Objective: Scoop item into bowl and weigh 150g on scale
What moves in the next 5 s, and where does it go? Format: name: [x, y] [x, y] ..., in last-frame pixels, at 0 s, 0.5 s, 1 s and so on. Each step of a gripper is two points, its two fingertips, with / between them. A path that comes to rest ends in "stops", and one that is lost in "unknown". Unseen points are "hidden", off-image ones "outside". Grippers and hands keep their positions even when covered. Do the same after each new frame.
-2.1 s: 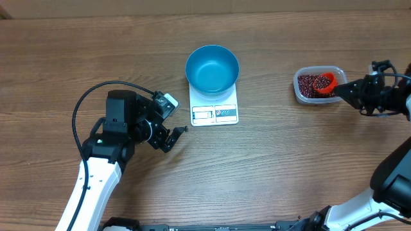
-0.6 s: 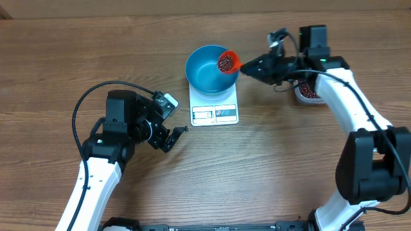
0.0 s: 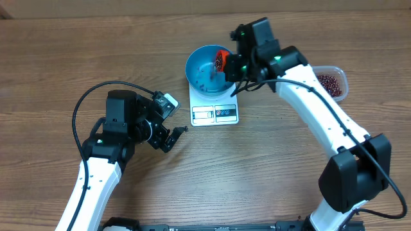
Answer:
red measuring scoop: [223, 62] hidden hidden [329, 59] [325, 71] hidden [312, 83] [319, 87] [311, 83] [299, 77] [274, 71]
robot's right gripper: [227, 70]/[227, 70] [224, 70]/[224, 70] [223, 74]/[223, 74] [309, 67]/[309, 67] [325, 83]/[325, 83] [316, 93]/[316, 93] [305, 93]/[305, 93] [323, 92]/[323, 92] [334, 91]/[334, 91] [328, 87]/[328, 87] [280, 78]/[280, 78]

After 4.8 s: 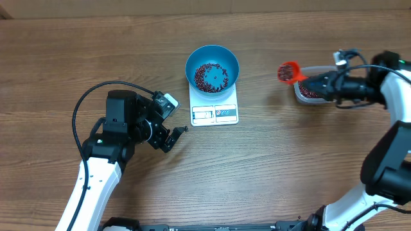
red measuring scoop: [292, 73] [248, 67] [231, 65] [229, 66] [228, 65] [223, 61] hidden hidden [295, 49] hidden hidden
robot's right gripper: [299, 83]/[299, 83] [255, 72]/[255, 72] [234, 71]/[234, 71] [232, 75]/[232, 75] [234, 75]/[234, 75] [229, 72]/[229, 72] [224, 70]/[224, 70] [224, 68]/[224, 68] [309, 62]/[309, 62] [327, 80]/[327, 80] [314, 94]/[314, 94]

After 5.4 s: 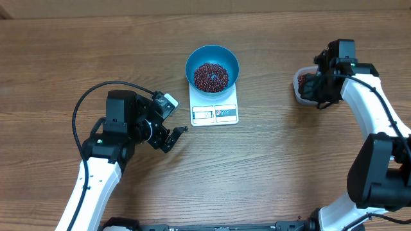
red measuring scoop: hidden [311, 83] [319, 83] [314, 77] [285, 69] [242, 68] [223, 65] [233, 54] [265, 49] [297, 44] [338, 55]
robot's right gripper: [305, 94]/[305, 94] [308, 93]/[308, 93] [320, 92]/[320, 92] [320, 87]/[320, 87] [289, 84]/[289, 84] [250, 80]/[250, 80] [227, 77]/[227, 77] [224, 69]/[224, 69] [224, 71]/[224, 71] [300, 66]/[300, 66] [334, 81]/[334, 81]

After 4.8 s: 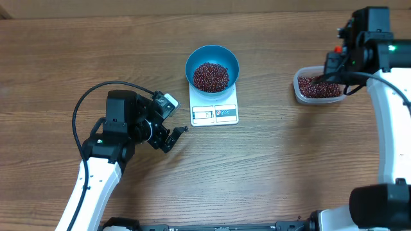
robot's right gripper: [335, 75]/[335, 75] [329, 90]/[329, 90] [331, 96]/[331, 96] [326, 97]/[326, 97] [315, 100]/[315, 100] [324, 94]/[324, 94] [329, 97]/[329, 97] [320, 102]/[320, 102] [310, 101]/[310, 101] [309, 98]/[309, 98] [320, 97]/[320, 97]

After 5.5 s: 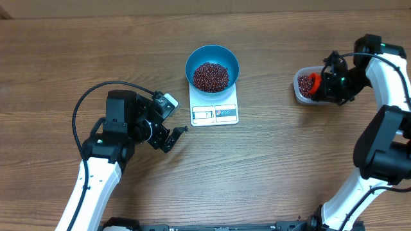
red measuring scoop: [315, 84] [318, 84] [321, 84] [324, 79] [310, 71] [274, 64] [236, 64] [218, 63] [216, 56] [217, 52] hidden
robot's right gripper: [313, 99]/[313, 99] [310, 99]/[310, 99] [323, 97]/[323, 97] [327, 94]/[327, 94] [320, 86]/[320, 86] [279, 82]/[279, 82] [241, 77]/[241, 77] [225, 82]/[225, 82] [223, 75]/[223, 75] [225, 74]/[225, 74] [229, 76]/[229, 76]

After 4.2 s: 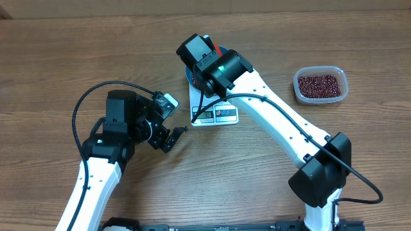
red measuring scoop: [216, 53] [218, 51] hidden hidden [328, 81] [327, 80] [325, 80] [326, 79] [333, 80] [329, 80] [320, 88]
robot's right gripper: [223, 75]/[223, 75] [223, 75]/[223, 75] [242, 74]/[242, 74] [321, 80]/[321, 80] [332, 89]/[332, 89] [330, 89]/[330, 89] [329, 88]/[329, 88] [327, 88]/[327, 88] [338, 92]/[338, 92] [332, 92]/[332, 92] [323, 103]/[323, 103]

